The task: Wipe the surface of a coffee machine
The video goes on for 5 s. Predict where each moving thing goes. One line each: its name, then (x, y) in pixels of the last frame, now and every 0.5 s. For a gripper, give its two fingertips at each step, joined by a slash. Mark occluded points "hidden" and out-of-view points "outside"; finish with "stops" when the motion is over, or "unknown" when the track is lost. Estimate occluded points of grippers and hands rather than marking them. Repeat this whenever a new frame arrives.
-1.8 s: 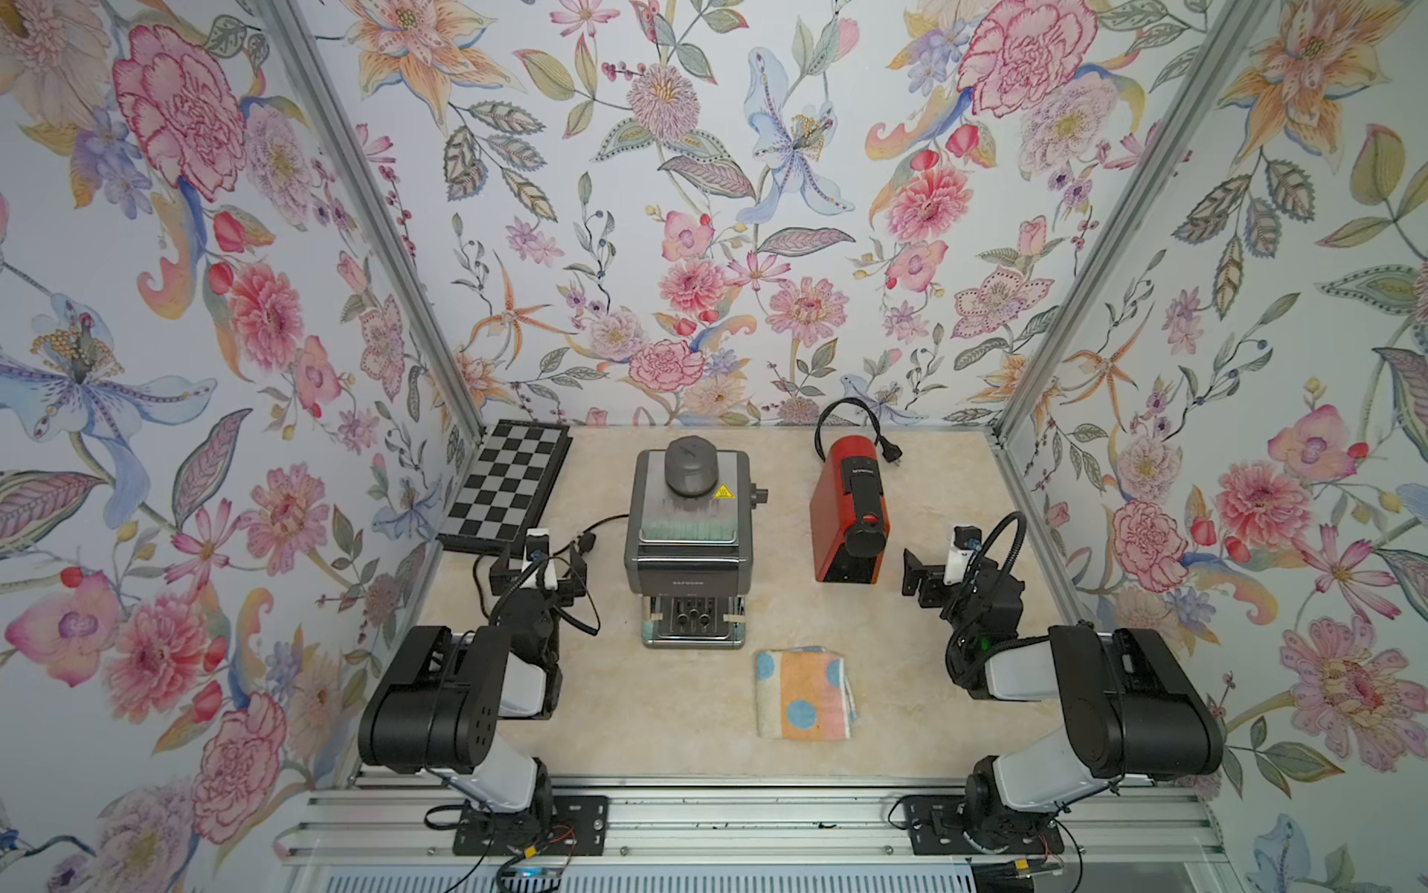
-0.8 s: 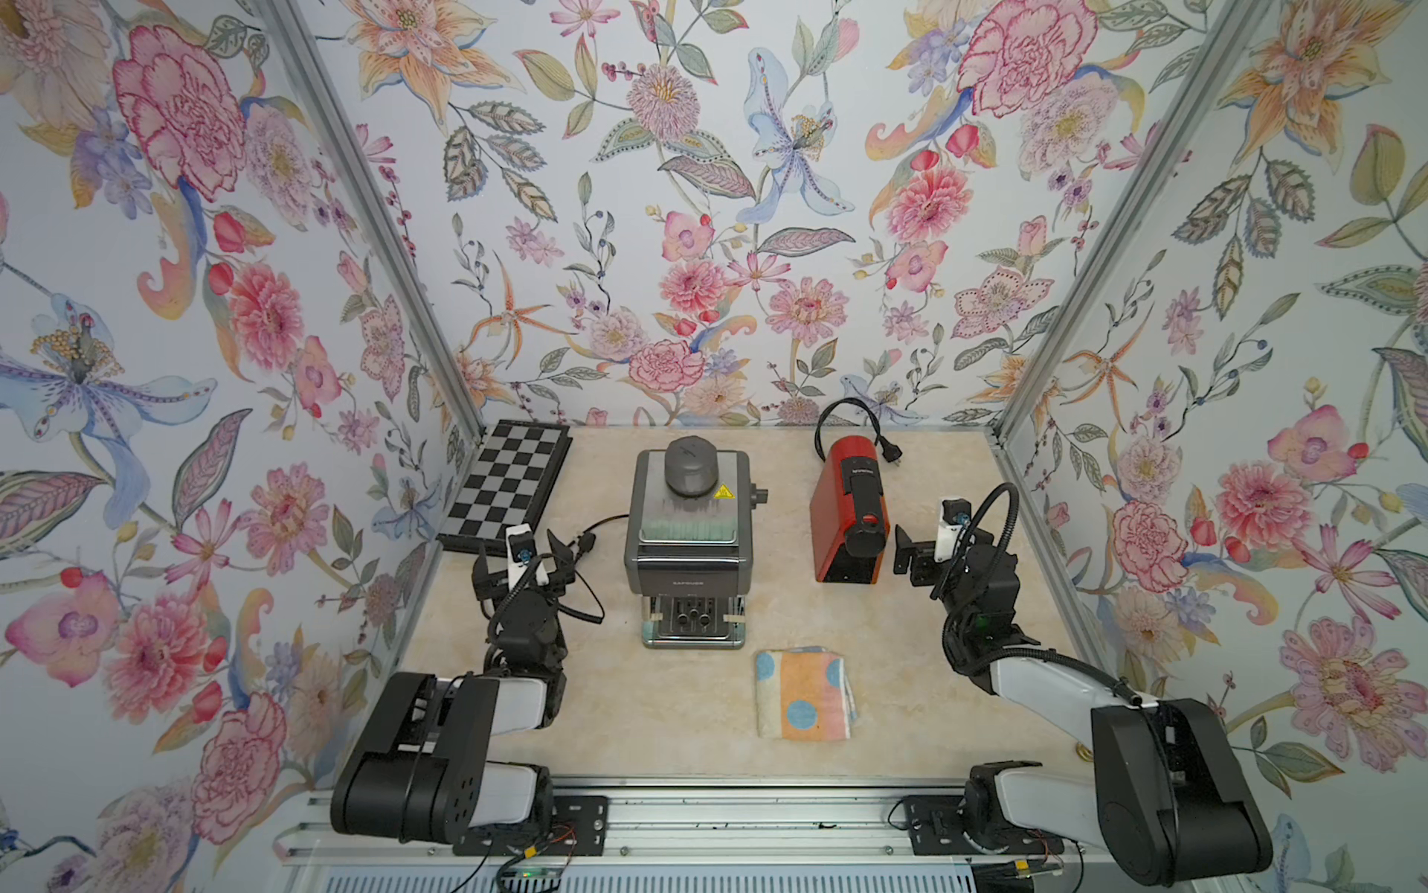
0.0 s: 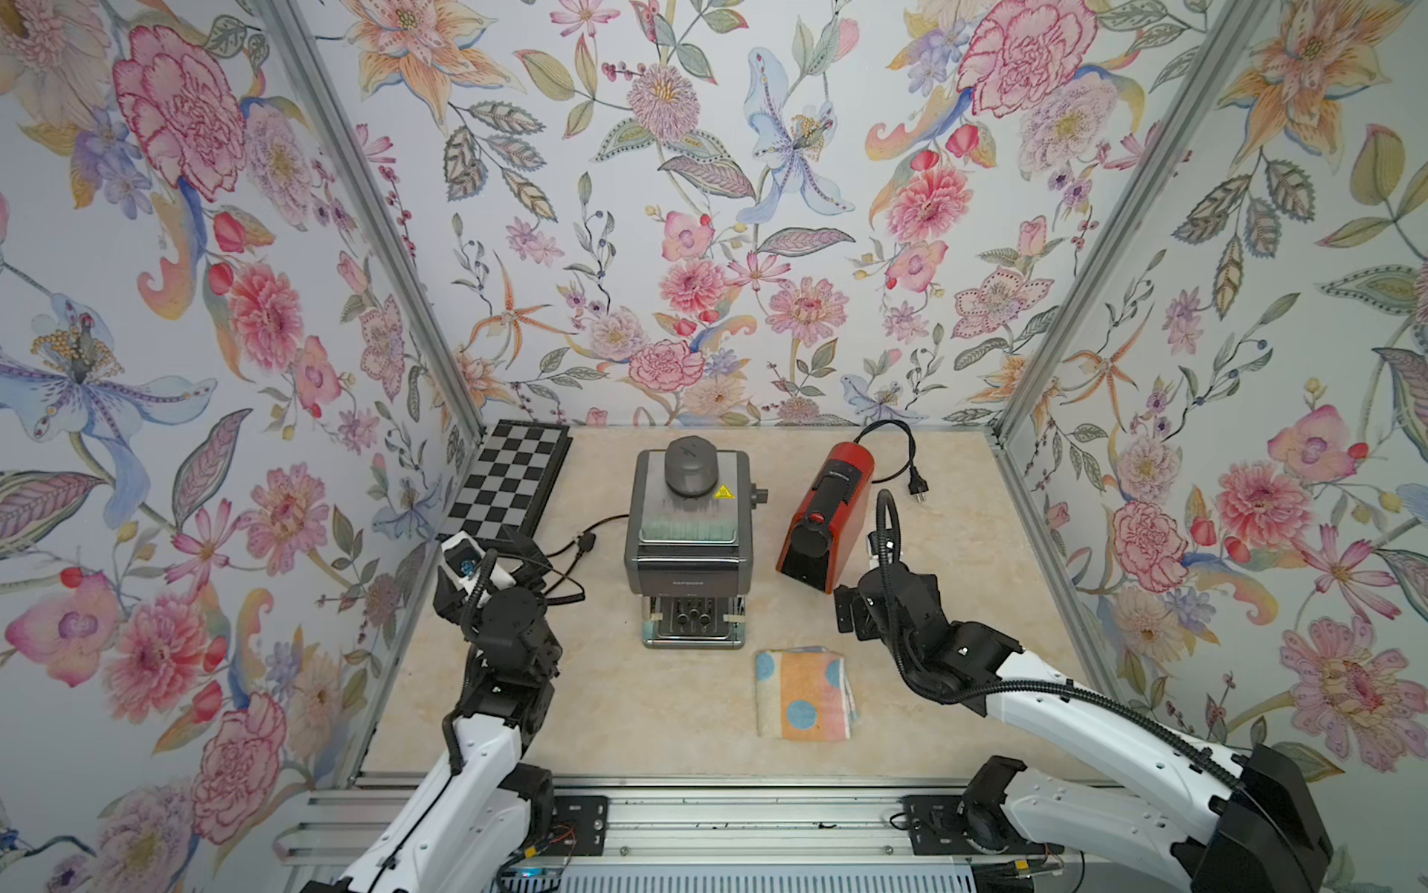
red capsule coffee machine: (826, 516) (826, 516) (826, 516) (826, 516) (826, 516) (826, 516) (829, 515) (843, 508) (855, 502) stops
right gripper: (839, 592)/(879, 576) (803, 593)/(843, 580) (803, 590)/(846, 582) (804, 596)/(849, 591) (783, 593)/(829, 587) (761, 591)/(809, 583) (754, 574)/(804, 567) (778, 550)/(829, 547) (785, 569)/(836, 563) (777, 640)/(803, 616) (776, 696)/(783, 662)

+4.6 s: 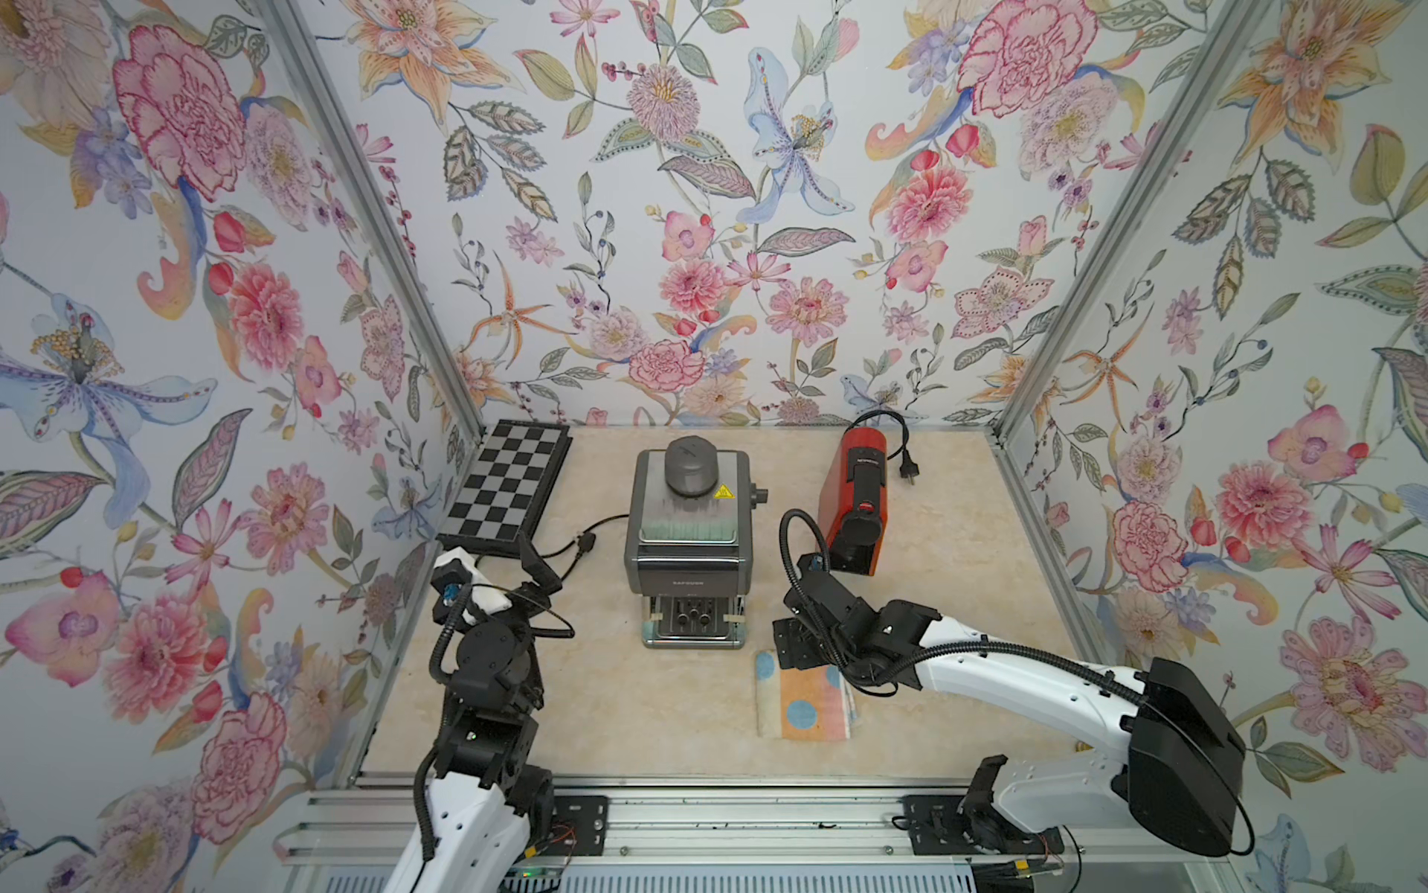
pastel patterned cloth: (803, 694) (803, 694) (803, 694) (803, 691) (831, 658) (805, 571) (779, 539) (773, 554) (776, 552) (783, 545) (773, 555)
left gripper: (440, 565)/(522, 531) (437, 569)/(520, 536) (437, 571)/(520, 540) (437, 572)/(520, 540) (443, 550)/(527, 519) (537, 491)/(606, 480) (615, 490)/(662, 478) (661, 477)/(695, 468) (688, 469)/(717, 462) stops
right gripper: (776, 650)/(799, 623) (776, 703)/(781, 668) (782, 714)/(781, 675) (780, 710)/(779, 683) (824, 671)/(828, 659) (806, 580)/(809, 573) (774, 546)/(776, 539) (766, 563)/(768, 556) (769, 561)/(772, 556) (776, 552)/(778, 548) (768, 564)/(770, 557)

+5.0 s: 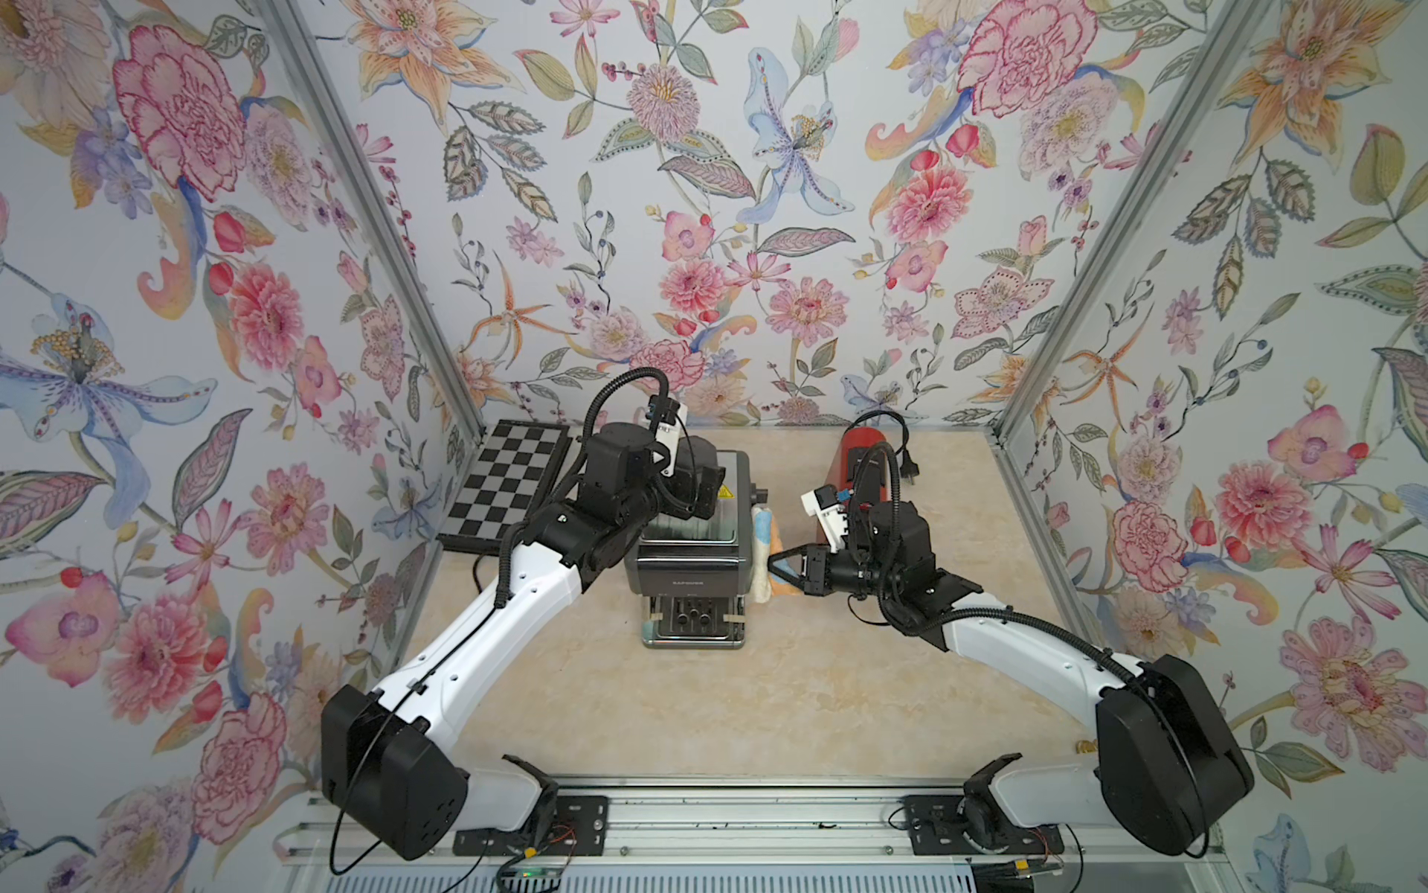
pastel patterned cloth: (772, 556) (766, 556) (760, 551) (760, 530) (765, 498) (764, 466) (758, 459) (758, 498) (771, 547) (774, 568) (765, 561)
right gripper: (768, 565)/(770, 558) (761, 564)/(763, 557) (756, 557)/(759, 551) (758, 537)/(760, 530) (763, 511)/(765, 505) (763, 481)/(767, 474) (761, 479)/(765, 472) (761, 523)/(766, 516) (770, 565)/(775, 558) (768, 580)/(774, 572) (756, 570)/(761, 561)

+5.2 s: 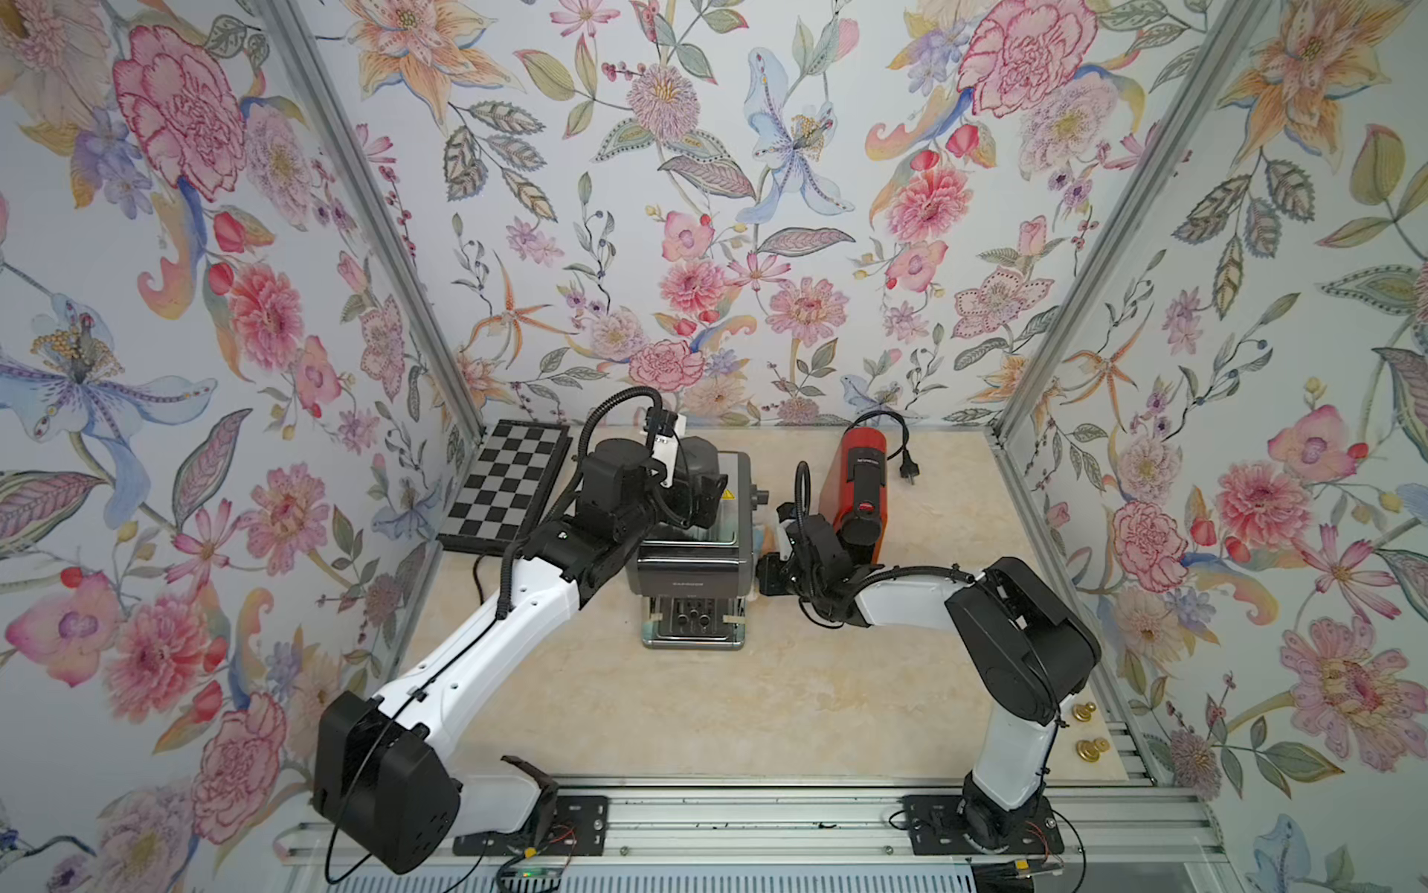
pastel patterned cloth: (765, 563) (767, 583) (770, 604) (794, 563) (778, 516) (739, 485) (718, 472) (729, 444) (724, 446) (710, 481) (669, 489)
left gripper: (701, 478)/(727, 473) (701, 478)/(727, 474) (701, 478)/(727, 475) (689, 478)/(719, 474) (662, 480)/(694, 472) (628, 506)/(656, 499) (607, 516)/(629, 505) (607, 516)/(629, 505) (603, 517)/(626, 506) (598, 525)/(623, 513) (602, 537)/(627, 524)
right gripper: (756, 572)/(761, 563) (759, 592)/(764, 583) (761, 613)/(767, 604) (792, 575)/(799, 569) (780, 531)/(786, 525) (744, 501)/(751, 494) (724, 487)/(731, 480) (733, 457)/(740, 451) (728, 458)/(735, 451) (718, 492)/(724, 485) (679, 503)/(686, 496)

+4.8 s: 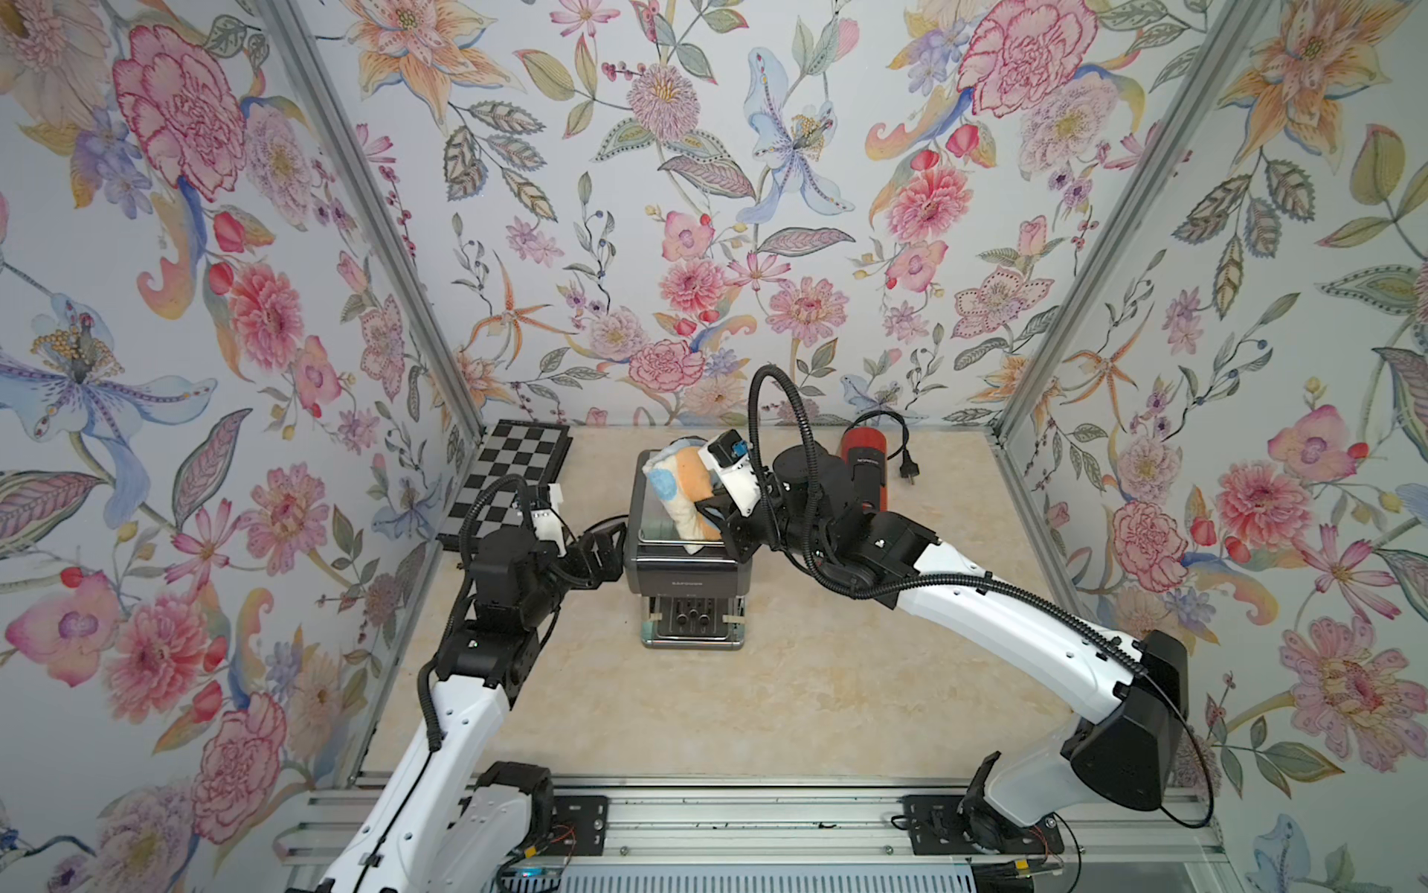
pastel patterned cloth: (685, 491) (638, 484) (613, 459) (617, 437) (613, 445) (615, 439) (622, 408) (633, 408) (694, 386) (698, 410) (691, 414)
right gripper: (694, 507)/(701, 500) (649, 496)/(656, 489) (623, 470)/(630, 463) (626, 450)/(633, 443) (624, 457)/(630, 450) (627, 450)/(633, 443) (635, 420)/(642, 413) (648, 420)/(655, 413) (706, 399)/(713, 393) (713, 427)/(720, 421) (708, 435)/(715, 429)

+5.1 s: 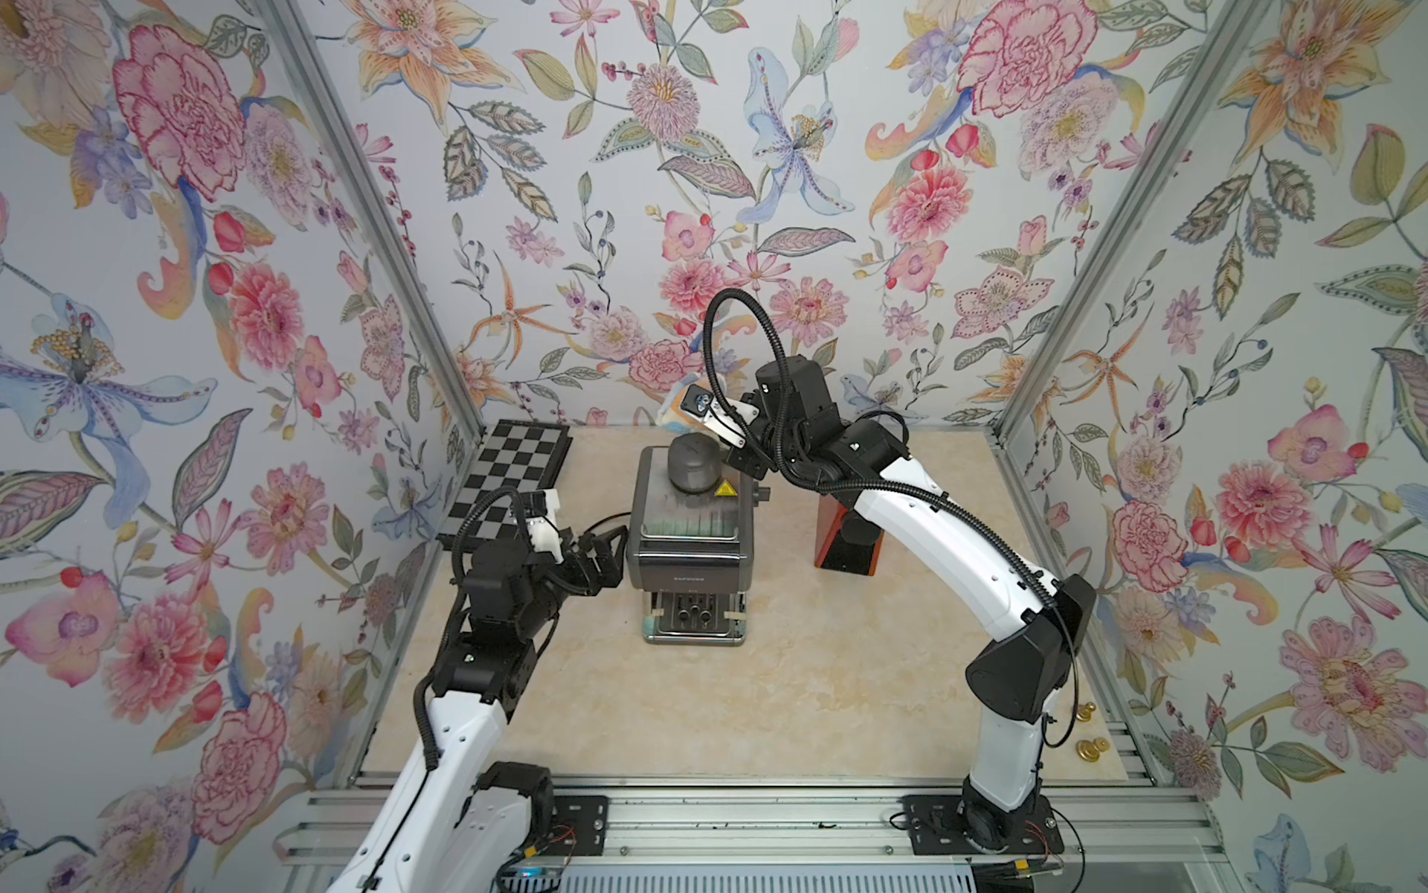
pastel patterned cloth: (689, 413) (673, 418) (676, 431) (698, 453) (683, 478) (711, 482) (739, 486) (758, 494) (741, 515) (717, 520) (712, 520)
left gripper: (605, 540)/(629, 527) (602, 540)/(627, 526) (602, 538)/(627, 525) (602, 538)/(629, 525) (602, 527)/(629, 513) (590, 524)/(617, 510) (577, 520)/(605, 507) (567, 517)/(596, 504) stops
right gripper: (707, 435)/(714, 429) (681, 438)/(690, 431) (687, 449)/(696, 442) (712, 469)/(721, 462) (698, 491)/(707, 484) (726, 497)/(735, 490) (754, 502)/(763, 496) (775, 512)/(784, 505) (761, 532)/(770, 526) (737, 536)/(746, 529) (732, 536)/(741, 529)

